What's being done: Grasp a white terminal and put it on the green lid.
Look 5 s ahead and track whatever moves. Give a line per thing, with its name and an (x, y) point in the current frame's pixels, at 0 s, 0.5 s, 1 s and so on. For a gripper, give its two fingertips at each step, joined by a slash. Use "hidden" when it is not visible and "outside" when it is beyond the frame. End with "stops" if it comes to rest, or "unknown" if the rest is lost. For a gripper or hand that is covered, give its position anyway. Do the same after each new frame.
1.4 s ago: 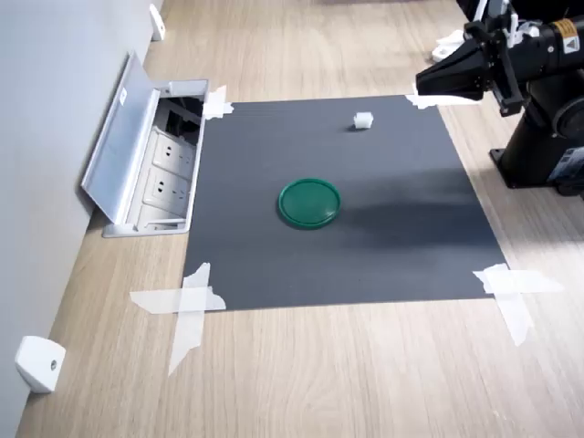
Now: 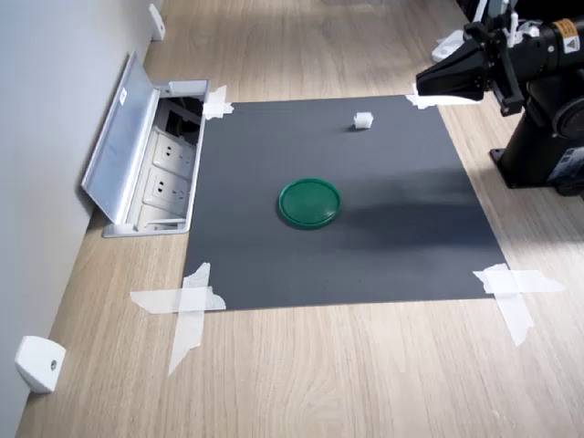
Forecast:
white terminal: (363, 120) (363, 120) (363, 120) (363, 120) (363, 120) (363, 120) (363, 120) (363, 120) (364, 121) (351, 137) (323, 168)
black robot gripper: (419, 91)/(417, 78) (425, 87)/(421, 76) (432, 83)/(425, 74) (433, 84)/(424, 74) (412, 98)/(401, 80) (386, 98)/(374, 77) (379, 108)/(367, 89) (374, 125)/(362, 105) (370, 133)/(361, 118) (355, 145)/(349, 134) (327, 176)/(320, 165)

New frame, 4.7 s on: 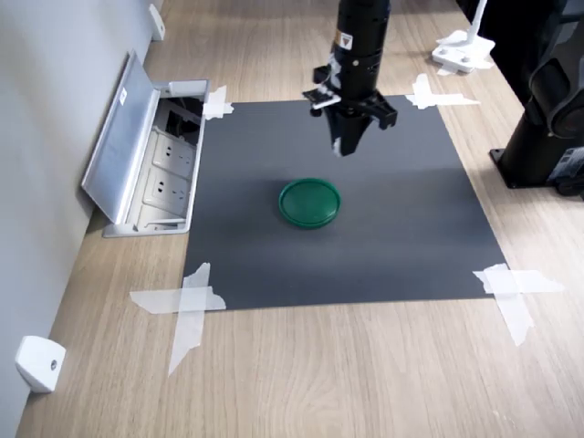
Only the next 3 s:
white terminal: (342, 146) (310, 183) (312, 186) (314, 189) stops
black robot gripper: (347, 154)/(339, 143) (314, 191)/(308, 179) (321, 167)/(315, 157) (328, 143)/(322, 135) (366, 100)/(361, 90) (420, 64)/(417, 50) (424, 75)/(422, 60)

